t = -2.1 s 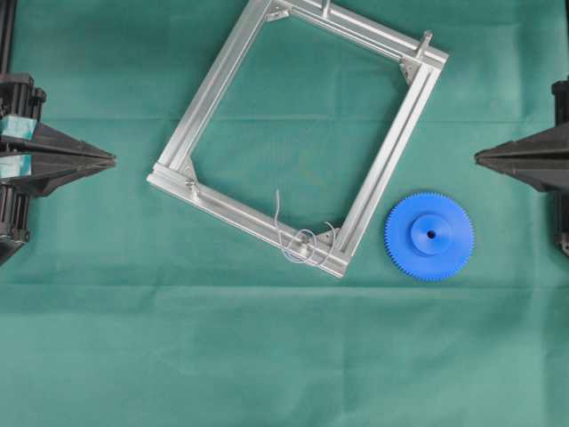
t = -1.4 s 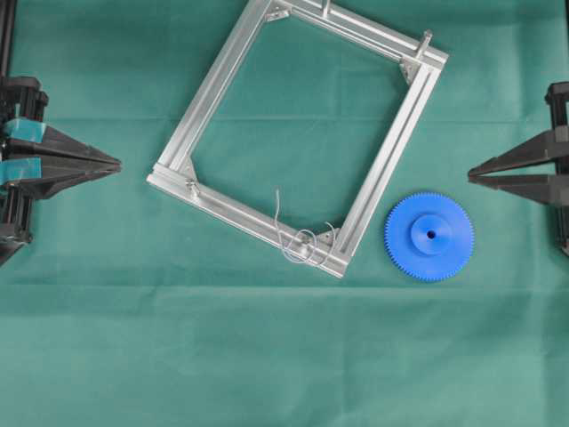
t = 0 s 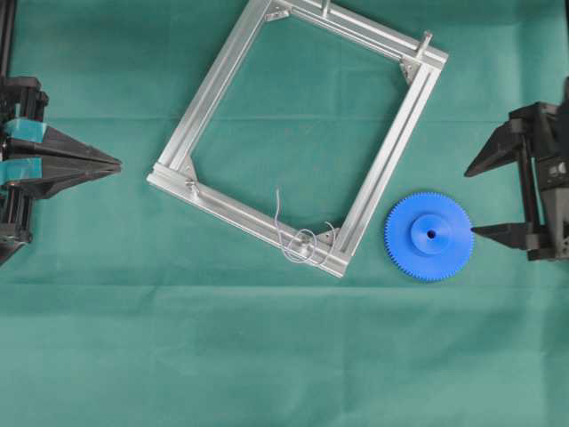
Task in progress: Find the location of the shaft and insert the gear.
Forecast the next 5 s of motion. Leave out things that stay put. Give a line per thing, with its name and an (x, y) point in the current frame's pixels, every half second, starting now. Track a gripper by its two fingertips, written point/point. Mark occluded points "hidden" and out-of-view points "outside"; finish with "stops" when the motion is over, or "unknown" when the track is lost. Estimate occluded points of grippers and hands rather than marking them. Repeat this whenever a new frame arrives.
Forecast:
blue plastic gear: (429, 237) (429, 237) (429, 237) (429, 237) (429, 237) (429, 237) (429, 237) (429, 237) (433, 235) (438, 223) (443, 208)
robot's right gripper: (458, 234)/(460, 167) (446, 240)/(452, 177) (430, 251)/(437, 193) (420, 255)/(428, 199) (414, 257)/(423, 203) (415, 257)/(423, 203) (416, 257)/(424, 204) (417, 252)/(423, 211) (417, 252)/(424, 210) (421, 243)/(427, 199) (430, 228)/(437, 179)

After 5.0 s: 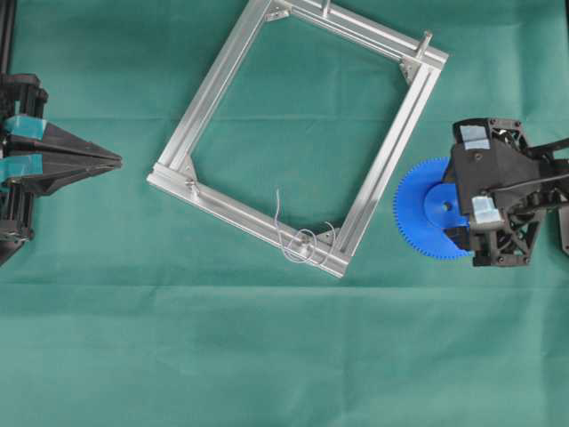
blue plastic gear: (444, 208) (428, 219) (382, 240) (330, 244) (323, 247) (317, 250) (308, 255) (293, 258) (289, 229) (300, 220) (311, 228)
robot's right gripper: (430, 228)/(437, 179) (415, 239)/(422, 190) (363, 260)/(370, 211) (313, 261)/(320, 210) (300, 248)/(308, 200) (296, 250)/(304, 203) (291, 283)/(296, 234) (274, 275)/(279, 227) (267, 237)/(274, 189) (289, 232)/(297, 185) (299, 238)/(307, 191)

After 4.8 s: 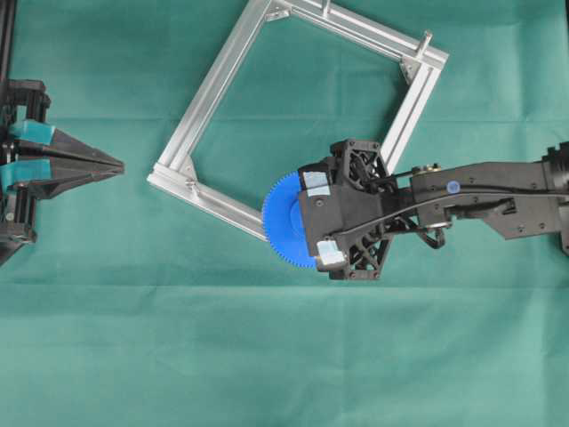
blue plastic gear: (310, 219) (311, 240) (305, 242) (298, 241) (305, 237) (302, 231) (309, 228) (306, 234) (301, 241) (304, 246) (307, 247)
robot's right gripper: (302, 232)/(311, 185) (297, 259)/(303, 211) (294, 265)/(299, 217) (287, 252)/(293, 205) (301, 248)/(308, 201) (293, 241)/(300, 195) (302, 241)/(310, 195) (304, 248)/(312, 202) (295, 259)/(302, 213) (301, 264)/(308, 218) (305, 265)/(312, 219)

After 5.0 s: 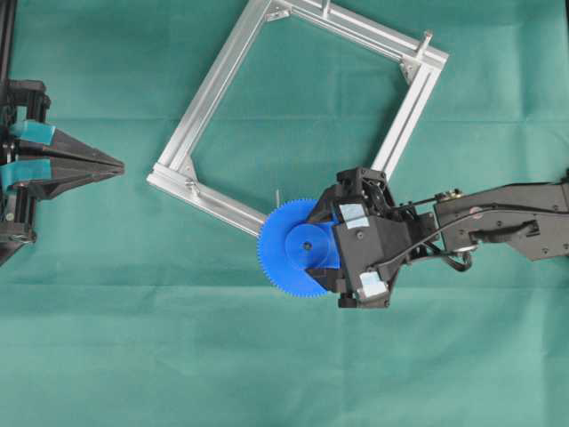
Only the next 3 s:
blue plastic gear: (307, 247) (306, 240) (323, 239) stops
thin white coiled wire: (300, 238) (301, 238) (316, 234) stops
robot's right gripper: (305, 265)/(312, 219) (303, 254)/(311, 209) (314, 247)/(322, 203) (312, 247)/(321, 203) (307, 246)/(315, 202) (307, 246)/(316, 202) (305, 250)/(316, 197)

